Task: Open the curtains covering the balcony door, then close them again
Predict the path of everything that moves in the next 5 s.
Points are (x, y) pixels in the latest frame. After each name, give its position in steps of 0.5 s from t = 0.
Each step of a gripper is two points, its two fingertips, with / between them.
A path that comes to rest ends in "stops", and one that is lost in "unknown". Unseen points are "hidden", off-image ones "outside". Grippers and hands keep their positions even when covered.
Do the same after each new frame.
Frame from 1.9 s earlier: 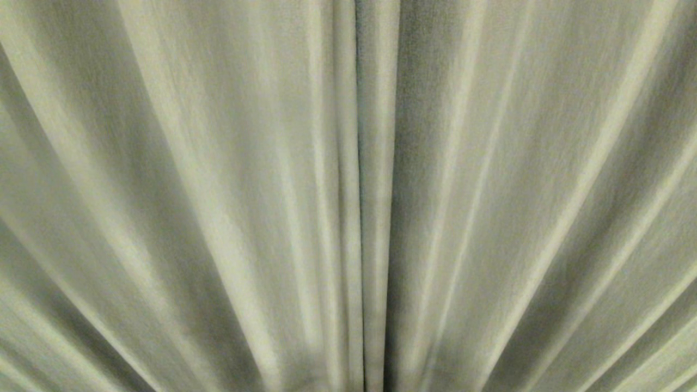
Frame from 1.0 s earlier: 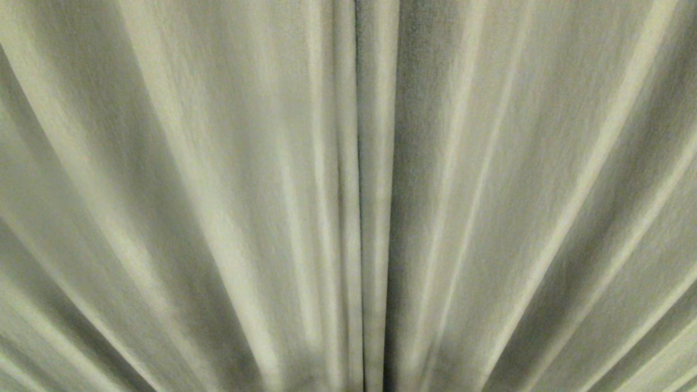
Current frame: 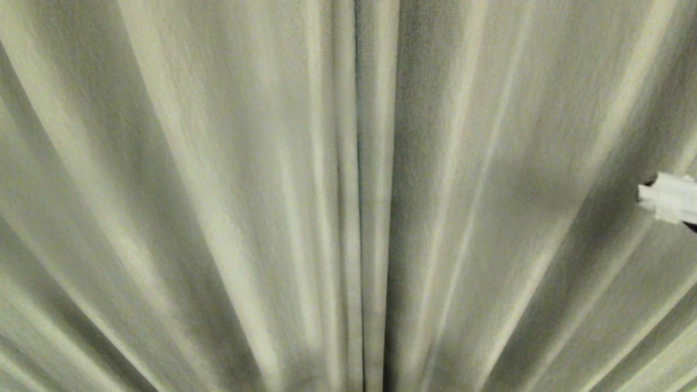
robot's right gripper: (617, 189)/(618, 187) (491, 167)/(499, 155) (455, 167)/(480, 136) (455, 97)/(501, 70) (437, 92)/(488, 69) (408, 80)/(459, 62) (385, 82)/(435, 58) (385, 76)/(438, 54) (395, 75)/(428, 60) (419, 57)/(421, 56) (444, 36)/(446, 35)

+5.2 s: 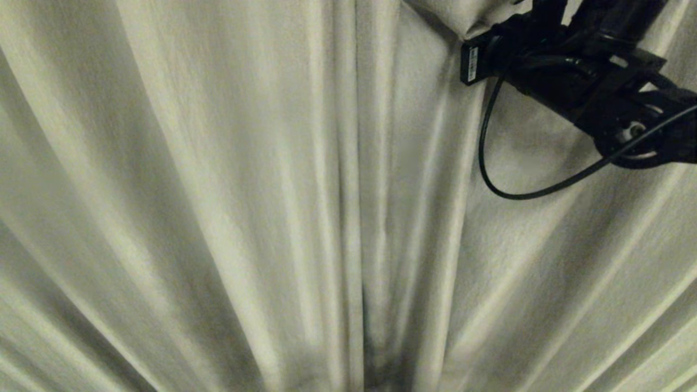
beige heavy curtain: (529, 196) (545, 197) (567, 199) (589, 201) (604, 204) (624, 220) (643, 236) (618, 212) (595, 207) (583, 211) (590, 223)
beige heavy curtain: (180, 196) (182, 196) (185, 196) (185, 196) (185, 196) (180, 197) (174, 198) (149, 204) (121, 212) (99, 226) (81, 247)
robot's right gripper: (464, 26)/(466, 25) (538, 1)/outside outside outside outside outside outside outside outside outside outside

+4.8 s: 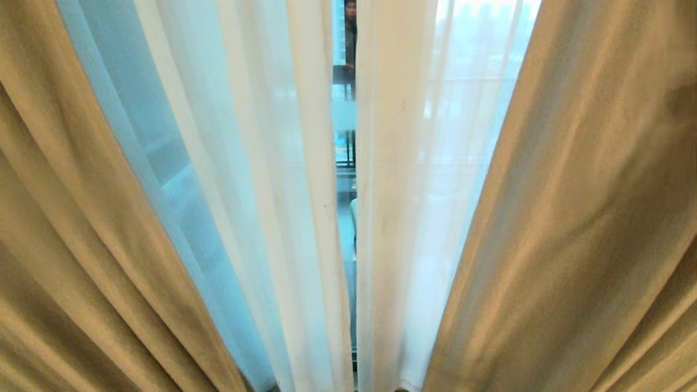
beige heavy curtain: (585, 217) (597, 232) (619, 259) (637, 295) (649, 324) (655, 338) (655, 342) (660, 350) (667, 359) (673, 366) (679, 372)
beige heavy curtain: (86, 234) (73, 266) (61, 297) (54, 319) (48, 332) (41, 348) (34, 356) (30, 364) (27, 367) (23, 370) (19, 374)
robot's right gripper: outside outside (683, 114)/outside (674, 184)/outside (641, 274)/(693, 262) (662, 334)/(664, 334) outside outside outside stops

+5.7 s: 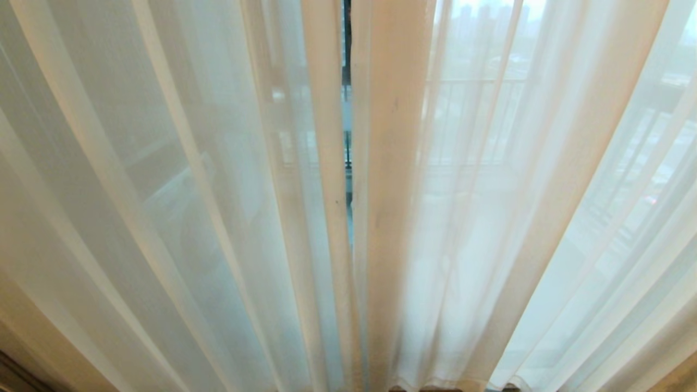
robot's left gripper: outside outside outside outside outside (6, 381)/(9, 382) (51, 260)/(51, 262) (167, 191)/(177, 222) (242, 142)/(285, 164) (250, 93)/(310, 105) (263, 55)/(326, 60)

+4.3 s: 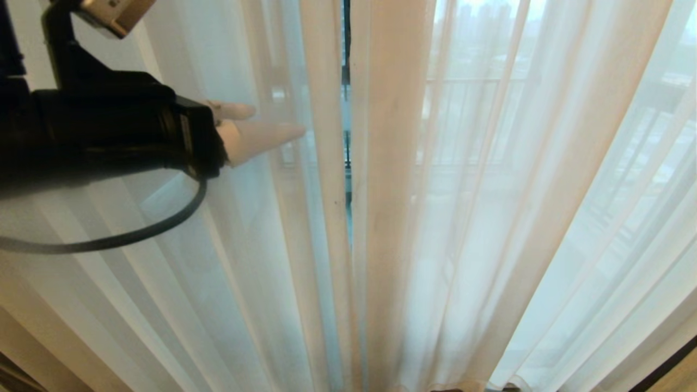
white sheer curtain: (175, 196) (175, 196) (175, 196) (175, 196) (175, 196) (175, 196) (175, 196) (174, 196) (170, 197) (164, 198) (153, 200)
robot's left gripper: (244, 116)/(300, 132) (255, 56)/(318, 61) (265, 45)/(328, 51) (276, 53)/(336, 62) (284, 70)/(340, 81) (286, 78)/(341, 89) (286, 75)/(341, 84) (294, 78)/(325, 83) (295, 72)/(297, 72) (278, 62)/(281, 62) (244, 66)/(246, 66)

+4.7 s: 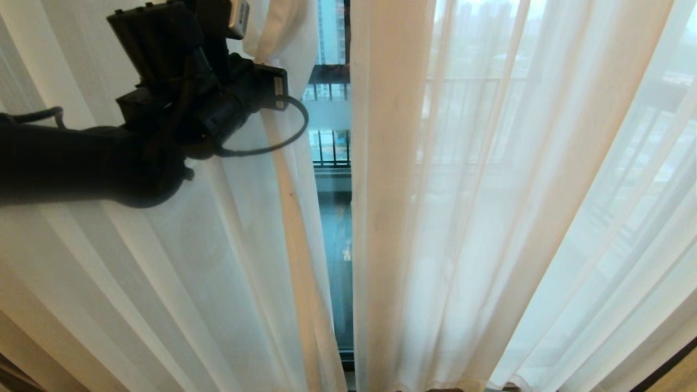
beige heavy curtain: (17, 378) (17, 378) (17, 378) (17, 378) (17, 378) (17, 378) (20, 374) (27, 367) (33, 360) (39, 353) (44, 346)
white sheer curtain: (162, 198) (148, 201) (134, 204) (130, 204) (125, 205) (126, 206) (134, 207) (142, 204) (151, 201) (161, 198) (169, 196)
white sheer curtain: (523, 194) (523, 194) (523, 194) (523, 194) (523, 194) (524, 194) (544, 197) (565, 204) (583, 214) (600, 225) (617, 236)
robot's left gripper: (272, 65)/(274, 65) (226, 62)/(228, 62) (172, 61)/(174, 61) (136, 64)/(138, 64) (131, 72)/(134, 72) (131, 79)/(134, 79) (132, 84)/(135, 84) (133, 85)/(135, 85) (133, 86)/(136, 86) (134, 87)/(137, 87) (136, 91)/(138, 91)

